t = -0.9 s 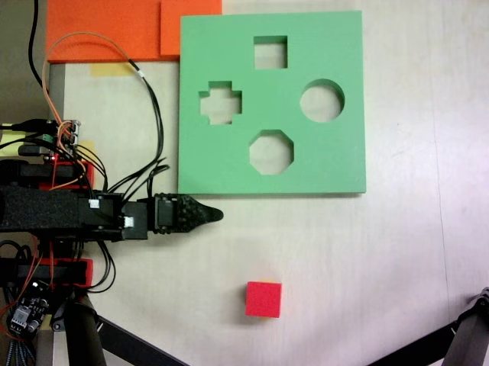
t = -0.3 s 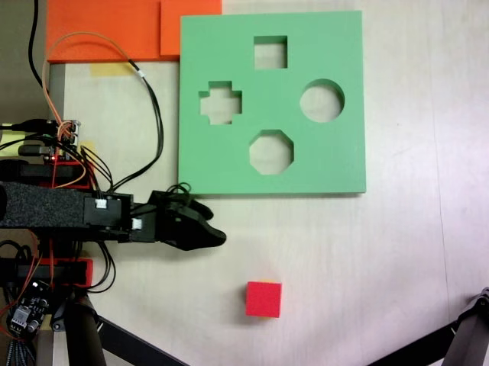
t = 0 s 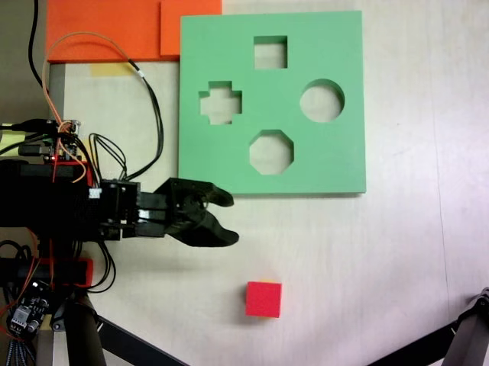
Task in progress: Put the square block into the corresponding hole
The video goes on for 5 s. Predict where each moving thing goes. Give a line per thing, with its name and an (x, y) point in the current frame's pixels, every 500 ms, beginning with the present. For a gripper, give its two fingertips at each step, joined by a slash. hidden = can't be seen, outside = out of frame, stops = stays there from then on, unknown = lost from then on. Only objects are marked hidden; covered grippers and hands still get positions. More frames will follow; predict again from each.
red square block: (264, 299) (264, 299) (264, 299) (264, 299) (264, 299) (255, 278) (244, 212) (254, 87) (263, 41) (267, 46) (269, 47)
gripper: (241, 238)/(236, 213) (231, 313)/(231, 276) (238, 335)/(242, 287) (257, 325)/(259, 276) (261, 333)/(265, 285) (258, 306)/(260, 276) (240, 245)/(241, 214) (249, 102)/(246, 73) (262, 64)/(263, 35) (266, 70)/(265, 42) (271, 71)/(268, 44)

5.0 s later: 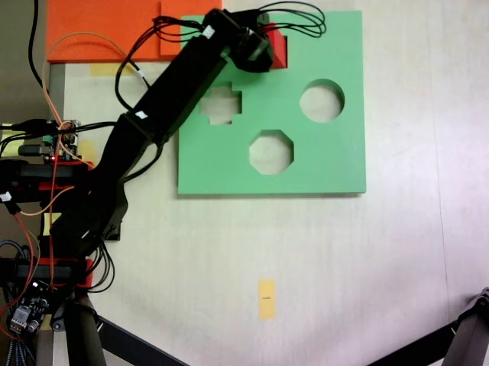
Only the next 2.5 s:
gripper: (271, 71)/(268, 44) (272, 78)/(269, 48) (264, 82)/(256, 35) (291, 104)/(246, 87) (269, 188)/(239, 195) (233, 207)/(220, 211)

